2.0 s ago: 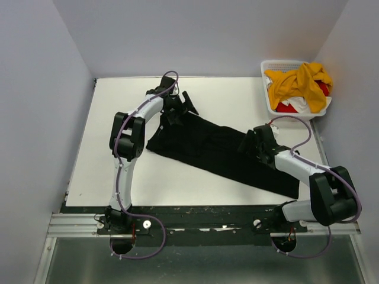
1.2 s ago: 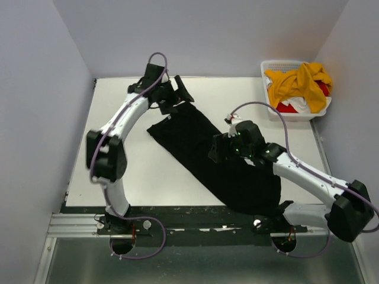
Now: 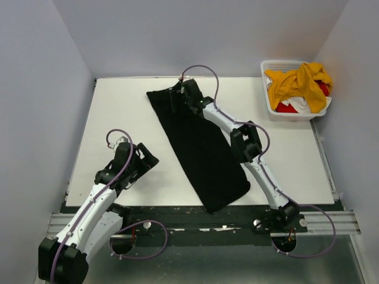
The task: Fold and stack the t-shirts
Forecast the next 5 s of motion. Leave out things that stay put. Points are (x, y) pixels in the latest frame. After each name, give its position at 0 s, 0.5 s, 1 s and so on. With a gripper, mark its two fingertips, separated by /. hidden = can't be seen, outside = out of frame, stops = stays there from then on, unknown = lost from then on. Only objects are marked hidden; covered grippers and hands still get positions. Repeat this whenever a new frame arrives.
black t-shirt: (200, 147) (214, 133) (214, 133) (214, 133) (214, 133) (214, 134) (213, 136) (213, 126) (213, 121) (213, 116) (213, 116)
robot's left gripper: (141, 172)/(157, 160) (156, 167)/(172, 158) (173, 178)/(190, 174) (186, 192)/(200, 190) (194, 192)/(199, 191) (196, 192)/(196, 192) (194, 200)/(194, 200) (202, 159)/(203, 159) (199, 127)/(199, 127) (198, 119)/(199, 119) (188, 119)/(204, 114)
robot's right gripper: (173, 108)/(189, 105) (208, 87)/(222, 95) (208, 93)/(225, 96) (221, 169)/(240, 169) (230, 184)/(244, 187) (237, 192)/(238, 192) (235, 198)/(235, 198) (234, 164)/(234, 164) (236, 128)/(237, 128) (234, 116)/(234, 116) (225, 108)/(242, 113)

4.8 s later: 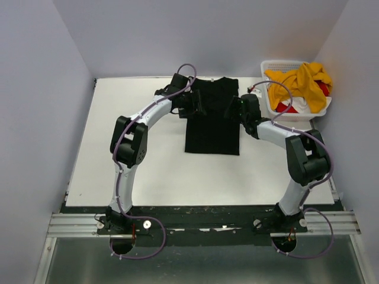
black t-shirt: (213, 116) (213, 116) (213, 116) (214, 115) (214, 117) (213, 125) (209, 145) (204, 144) (204, 135) (203, 127) (202, 125)
robot's left gripper: (192, 117)/(205, 113) (180, 139)/(197, 135) (185, 153)/(194, 149) (192, 149)/(192, 148) (192, 149)/(193, 148) (193, 159)/(193, 159) (187, 200)/(188, 200) (187, 171)/(188, 171) (180, 132)/(181, 132) (178, 110)/(179, 110) (170, 109)/(177, 104)
robot's right gripper: (226, 111)/(240, 116) (228, 127)/(244, 134) (229, 148)/(244, 156) (230, 150)/(243, 157) (234, 147)/(239, 151) (238, 160)/(238, 160) (229, 192)/(229, 192) (230, 163)/(230, 163) (231, 124)/(231, 124) (231, 101)/(231, 101) (215, 102)/(224, 106)

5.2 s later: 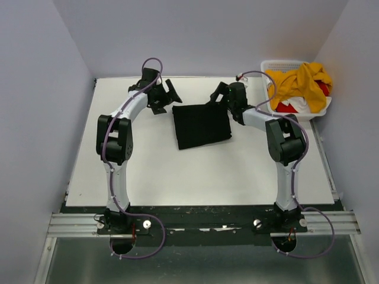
black t-shirt: (202, 125) (202, 125) (205, 139) (205, 162) (207, 161) (198, 149) (168, 124) (134, 106) (122, 101) (119, 102) (118, 103)
robot's left gripper: (166, 111)/(181, 101) (189, 120)/(203, 112) (190, 152)/(203, 144) (184, 172)/(200, 168) (169, 169)/(180, 164) (187, 151)/(187, 151) (150, 110)/(150, 110) (107, 96)/(108, 96) (102, 90)/(103, 90) (82, 75)/(103, 68) (131, 127)/(152, 122)
robot's right gripper: (211, 96)/(226, 102) (204, 118)/(214, 125) (210, 138)/(219, 144) (220, 155)/(232, 159) (224, 157)/(237, 162) (225, 157)/(239, 162) (231, 153)/(247, 157) (235, 154)/(253, 158) (236, 152)/(254, 158) (238, 146)/(256, 152) (243, 140)/(261, 146)

